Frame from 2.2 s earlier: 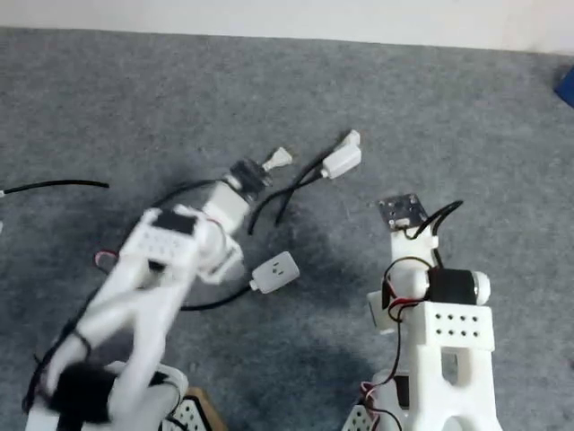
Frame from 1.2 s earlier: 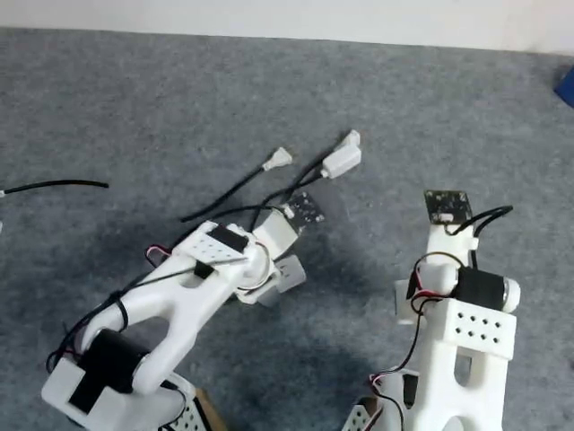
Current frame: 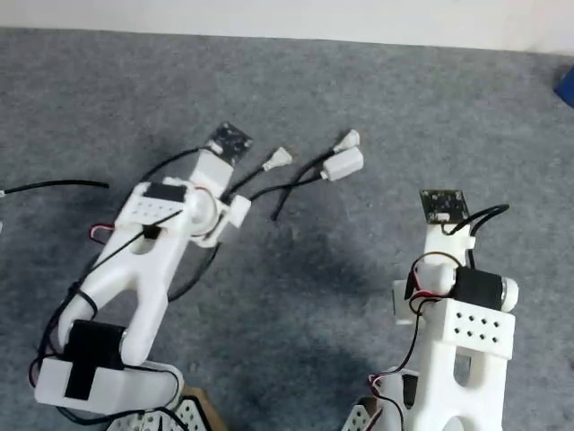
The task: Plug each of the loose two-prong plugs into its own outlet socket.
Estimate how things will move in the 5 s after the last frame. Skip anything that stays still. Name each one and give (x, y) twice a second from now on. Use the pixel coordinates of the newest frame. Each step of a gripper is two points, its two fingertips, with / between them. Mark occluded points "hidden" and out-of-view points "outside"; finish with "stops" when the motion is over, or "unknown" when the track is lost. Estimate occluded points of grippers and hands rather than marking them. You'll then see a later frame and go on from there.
white outlet socket with black cord: (215, 244) (190, 219) (189, 218) (190, 215) (205, 235) (228, 273) (246, 304) (245, 312) hidden hidden hidden
left gripper: (230, 241)/(213, 226) (199, 224)/(183, 212) (226, 223)/(197, 198) (222, 226)/(198, 199) (226, 250)/(211, 226) (250, 286)/(238, 264) (268, 316)/(258, 296) (261, 327)/(250, 304) (267, 322)/(253, 297) (254, 295)/(236, 274) (229, 255)/(205, 239)
right gripper: (408, 301)/(419, 302) (408, 301)/(419, 302) (403, 301)/(414, 300) (401, 301)/(412, 300) (401, 301)/(411, 300) (400, 301)/(411, 300) (400, 302)/(411, 301) (400, 302)/(411, 301) (400, 302)/(411, 301) (392, 286)/(406, 284) (379, 260)/(397, 257)

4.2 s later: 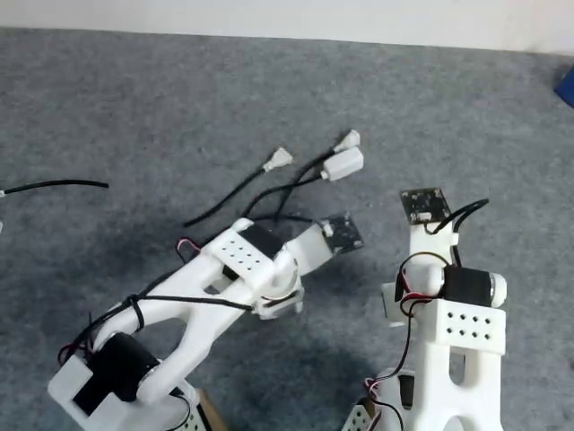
white two-prong plug with black cord: (243, 185) (243, 185) (243, 185) (243, 185) (243, 185) (243, 185) (243, 185) (243, 188) (248, 192) (266, 189) (290, 191)
left gripper: (269, 320)/(254, 295) (244, 279)/(223, 260) (219, 238)/(193, 225) (199, 206)/(168, 198) (196, 207)/(166, 200) (193, 209)/(165, 202) stops
right gripper: (400, 302)/(411, 301) (387, 276)/(402, 274) (374, 250)/(394, 246) (355, 224)/(380, 221) (316, 202)/(342, 205) (276, 180)/(304, 188) (245, 162)/(274, 175) (249, 167)/(270, 176) (255, 170)/(267, 176) (267, 162)/(277, 165) (279, 161)/(290, 160)

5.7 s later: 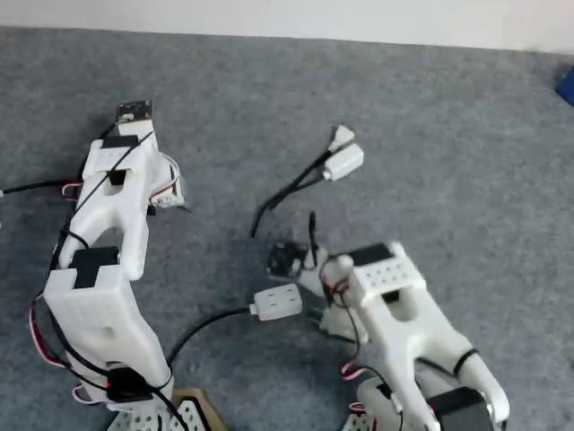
white two-prong plug with black cord: (359, 334) hidden hidden hidden hidden hidden hidden hidden (309, 308) (298, 283) (302, 280)
left gripper: (191, 210)/(163, 204) (191, 210)/(163, 204) (191, 211)/(163, 204) (190, 207)/(163, 201) (198, 188)/(157, 183) (208, 213)/(142, 213) (234, 242)/(150, 241) (247, 249)/(165, 242) (244, 251)/(170, 244) (244, 252)/(170, 246) (254, 252)/(176, 247)
right gripper: (334, 330)/(342, 321) (338, 332)/(348, 320) (342, 334)/(354, 319) (345, 334)/(357, 319) (337, 325)/(348, 312) (311, 298)/(321, 288) (285, 288)/(294, 279) (278, 294)/(287, 284) (279, 294)/(287, 284) (267, 277)/(275, 267) (275, 277)/(283, 268)

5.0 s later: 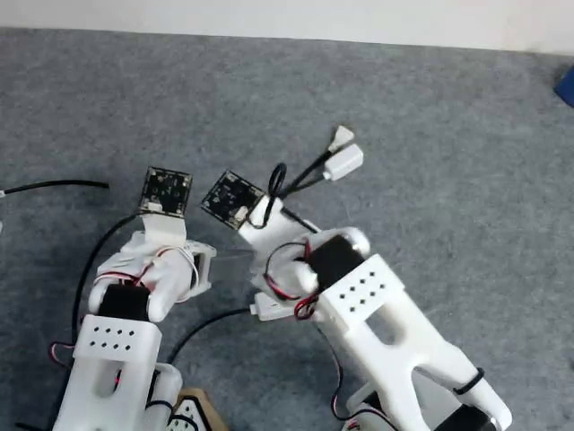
white two-prong plug with black cord: (302, 280) (301, 282) (332, 290) (363, 298) (376, 310) (375, 316) hidden hidden hidden hidden hidden
left gripper: (254, 252)/(176, 247) (231, 237)/(152, 242) (231, 237)/(152, 242) (231, 237)/(152, 242) (234, 240)/(155, 244) (235, 242)/(157, 244) (235, 242)/(157, 244) (245, 258)/(169, 251) (256, 264)/(179, 253) (266, 267)/(187, 253) (275, 281)/(199, 264)
right gripper: (275, 277)/(283, 268) (283, 272)/(289, 262) (326, 288)/(331, 278) (369, 304)/(374, 294) (372, 314)/(379, 299) (350, 312)/(360, 297) (343, 309)/(352, 298) (325, 304)/(333, 295) (310, 301)/(318, 291) (297, 297)/(305, 287) (284, 294)/(292, 284)

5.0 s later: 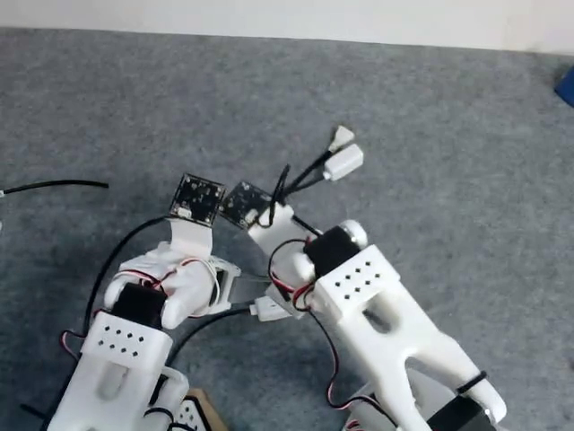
white two-prong plug with black cord: hidden (343, 269) (371, 268) (375, 295) (375, 295) (369, 295) (350, 295) (336, 303) (321, 312) (317, 308) (316, 301)
left gripper: (275, 281)/(199, 264) (279, 285)/(202, 267) (268, 277)/(191, 263) (260, 271)/(184, 260) (260, 273)/(184, 261) (260, 272)/(184, 261) (260, 269)/(184, 259) (264, 266)/(185, 256) (267, 263)/(186, 254) (261, 258)/(181, 251) (253, 253)/(173, 248)
right gripper: (284, 294)/(292, 284) (334, 266)/(340, 256) (367, 271)/(372, 261) (349, 284)/(357, 265) (346, 285)/(354, 268) (340, 280)/(348, 269) (323, 286)/(331, 275) (307, 289)/(315, 278) (291, 292)/(299, 282) (288, 290)/(295, 280) (287, 287)/(295, 277)

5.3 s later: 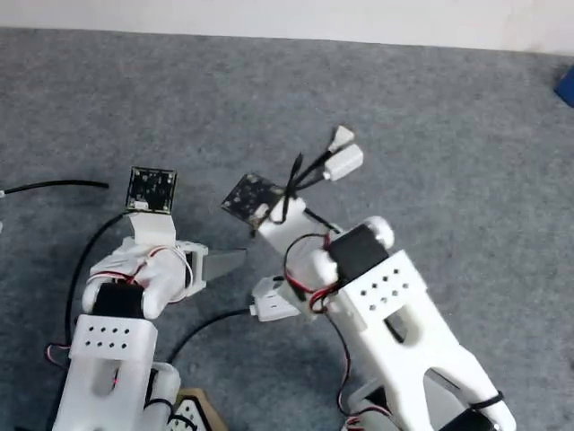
white two-prong plug with black cord: (316, 296) (327, 296) (380, 278) (371, 293) (376, 306) (376, 306) (372, 307) (368, 310) (366, 313) stops
right gripper: (287, 285)/(294, 275) (307, 289)/(313, 279) (373, 274)/(379, 264) (369, 293)/(380, 272) (367, 288)/(383, 265) (344, 298)/(363, 277) (346, 294)/(361, 279) (347, 294)/(358, 284) (346, 295)/(356, 286) stops

